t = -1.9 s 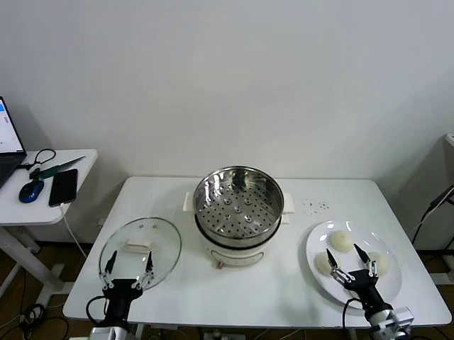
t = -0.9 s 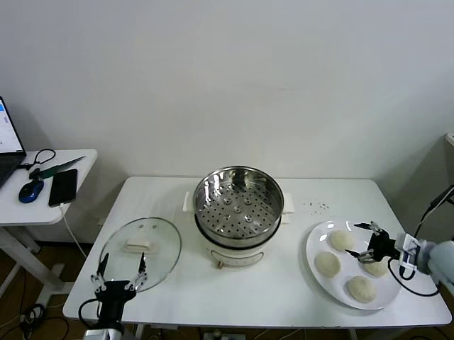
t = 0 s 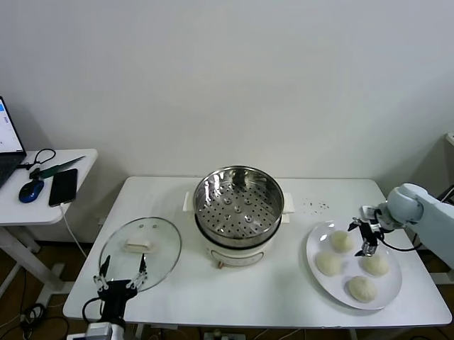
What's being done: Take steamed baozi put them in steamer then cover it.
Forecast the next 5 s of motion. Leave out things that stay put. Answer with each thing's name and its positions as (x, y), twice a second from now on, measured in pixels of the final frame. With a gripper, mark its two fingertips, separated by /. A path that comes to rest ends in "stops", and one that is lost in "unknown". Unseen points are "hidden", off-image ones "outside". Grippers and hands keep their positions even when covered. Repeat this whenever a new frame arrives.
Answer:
white steamed baozi: (341, 241) (341, 241) (340, 239) (340, 239) (328, 204) (293, 197) (258, 189) (238, 188) (240, 193) stops
robot's left gripper: (109, 256)/(143, 254) (109, 257)/(142, 255) (110, 257)/(142, 255) (110, 258)/(143, 256) (111, 258)/(144, 257) (111, 261)/(144, 260) (110, 260)/(143, 259) (109, 263)/(143, 262) (109, 265)/(142, 264) (109, 265)/(142, 264) (112, 263)/(145, 262)
robot's right gripper: (350, 232)/(356, 256) (345, 230)/(351, 254) (341, 231)/(347, 252) (340, 228)/(346, 247) (316, 182)/(328, 199) (263, 154)/(283, 164) (232, 175)/(253, 177) (230, 187)/(250, 188) (230, 193)/(254, 194) (235, 182)/(260, 184) (272, 163)/(294, 181)

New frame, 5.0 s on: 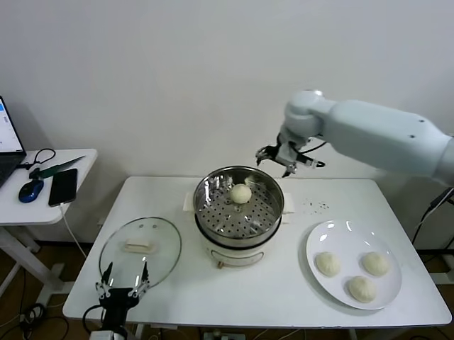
white steamed baozi: (327, 263) (327, 263) (327, 263) (327, 263) (326, 263) (314, 243) (293, 211) (272, 179) (235, 185) (220, 205) (220, 209)
robot's left gripper: (112, 263)/(145, 262) (112, 264)/(145, 263) (110, 268)/(144, 267) (110, 269)/(143, 269) (111, 270)/(144, 269) (113, 269)/(146, 269) (116, 270)/(149, 270) (126, 270)/(159, 273) (123, 273)/(156, 276) stops
robot's right gripper: (272, 163)/(294, 181) (323, 196)/(332, 222) (331, 239)/(338, 266) (327, 251)/(335, 277) (327, 253)/(334, 276) (328, 246)/(333, 267) (319, 195)/(323, 216) (271, 165)/(274, 185) (232, 181)/(236, 200) (221, 197)/(226, 216) (222, 196)/(228, 219)

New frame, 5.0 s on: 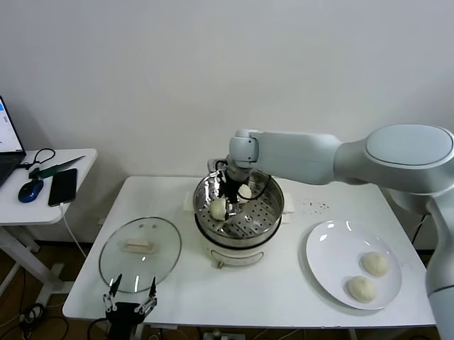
white steamed baozi: (362, 288) (362, 288) (362, 288) (362, 288) (362, 288) (361, 287) (360, 286) (358, 276) (331, 215) (283, 178) (256, 206)
robot's left gripper: (122, 275)/(154, 277) (120, 275)/(153, 277) (117, 276)/(150, 277) (115, 280)/(149, 282) (112, 285)/(146, 286) (111, 286)/(145, 286) (110, 287)/(144, 287) (111, 287)/(145, 287) (115, 286)/(149, 287) (116, 288)/(149, 289) (114, 285)/(148, 285)
robot's right gripper: (222, 196)/(228, 219) (246, 182)/(253, 206) (304, 201)/(314, 226) (344, 243)/(355, 271) (354, 267)/(367, 296) (359, 274)/(371, 303) (359, 276)/(370, 300) (352, 260)/(364, 282) (320, 199)/(339, 214) (267, 175)/(289, 183) (231, 207)/(254, 208)

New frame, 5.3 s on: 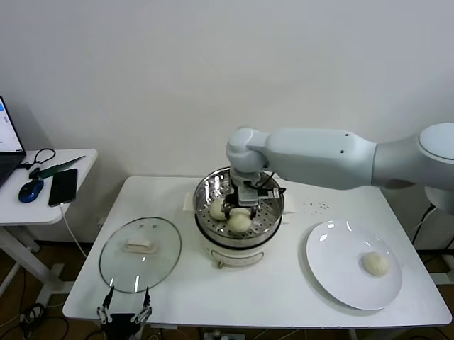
white steamed baozi: (375, 263) (375, 263) (375, 263) (375, 263) (375, 263) (375, 263) (374, 263) (371, 260) (354, 232) (321, 201) (296, 204)
robot's left gripper: (114, 287)/(147, 287) (116, 287)/(149, 287) (117, 287)/(150, 287) (119, 284)/(153, 285) (118, 281)/(152, 283) (118, 279)/(151, 281) (117, 279)/(150, 281) (117, 280)/(151, 282) (122, 280)/(155, 282) (131, 280)/(164, 283) (128, 275)/(162, 278)
robot's right gripper: (229, 221)/(252, 221) (230, 227)/(258, 227) (235, 208)/(263, 211) (271, 174)/(292, 193) (335, 198)/(347, 224) (365, 240)/(375, 266) (372, 251)/(382, 278) (373, 255)/(380, 276) (353, 225)/(357, 245) (306, 178)/(309, 197) (266, 177)/(269, 196)

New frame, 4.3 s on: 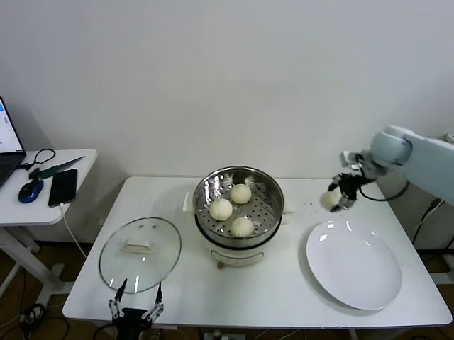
white steamed baozi: (331, 200) (306, 203) (281, 205) (256, 208) stops
robot's left gripper: (127, 279)/(160, 282) (130, 277)/(164, 280) (127, 274)/(160, 277) (129, 274)/(162, 277) (129, 274)/(162, 277) (126, 272)/(159, 274) (117, 267)/(151, 269) (112, 256)/(147, 259) (104, 238)/(135, 250) (119, 234)/(129, 253) (137, 232)/(141, 250)
robot's right gripper: (327, 191)/(330, 210) (279, 174)/(282, 193) (257, 188)/(260, 207) (256, 200)/(260, 219) (258, 195)/(264, 217) (259, 175)/(263, 199) (262, 155)/(257, 180) (282, 151)/(266, 172) (315, 167)/(292, 180) (339, 198)/(315, 205) (346, 215)/(321, 220)

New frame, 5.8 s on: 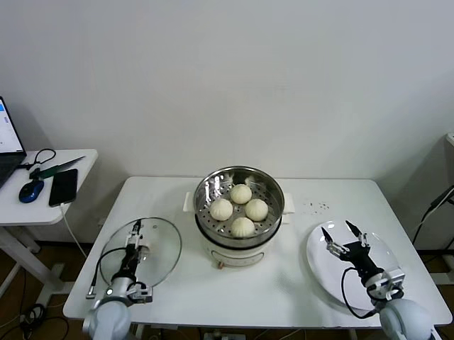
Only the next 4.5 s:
glass lid with white handle: (140, 254) (139, 254) (133, 250) (125, 234) (138, 218) (184, 203) (212, 199) (228, 200) (241, 202) (240, 202)
robot's left gripper: (139, 220)/(142, 236) (142, 225)/(143, 232) (137, 225)/(138, 226) (119, 209)/(119, 211) (130, 185)/(131, 186) (181, 169)/(182, 172) (228, 167)/(229, 169) (244, 171)/(244, 173) (244, 172)/(244, 174) (242, 174)/(242, 176)
robot's right gripper: (346, 224)/(321, 230) (344, 225)/(319, 232) (345, 225)/(320, 232) (346, 222)/(322, 230) (349, 214)/(324, 222) (351, 209)/(327, 218) (353, 212)/(329, 222) (354, 215)/(330, 225) stops

